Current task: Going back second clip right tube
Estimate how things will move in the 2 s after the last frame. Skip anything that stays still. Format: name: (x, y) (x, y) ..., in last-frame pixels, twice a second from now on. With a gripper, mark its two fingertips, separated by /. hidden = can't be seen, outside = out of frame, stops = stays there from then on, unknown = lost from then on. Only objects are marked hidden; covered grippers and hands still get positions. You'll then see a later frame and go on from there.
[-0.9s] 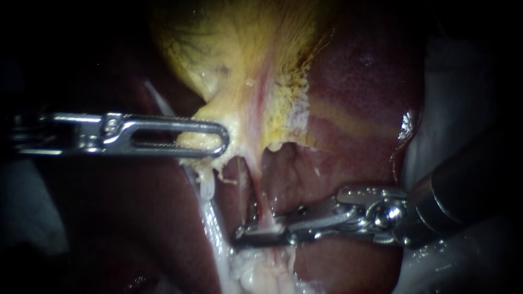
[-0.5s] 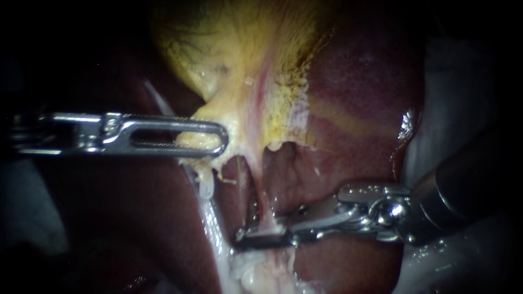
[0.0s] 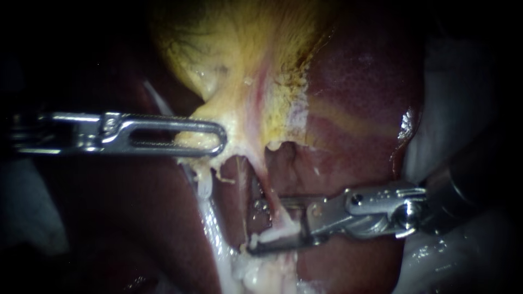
white surgical clip: (272, 234) (259, 229) (261, 229) (265, 227) (270, 223)
yellow gallbladder: (244, 67) (244, 67) (245, 68) (249, 67) (254, 65)
left gripper: (226, 138)/(224, 141) (225, 137)/(222, 140) (228, 140)/(225, 144) (239, 142)/(236, 146) (253, 143)/(249, 146)
right gripper: (257, 203)/(244, 249) (275, 207)/(274, 256) (300, 160)/(299, 216) (316, 132)/(317, 191) (318, 131)/(320, 190)

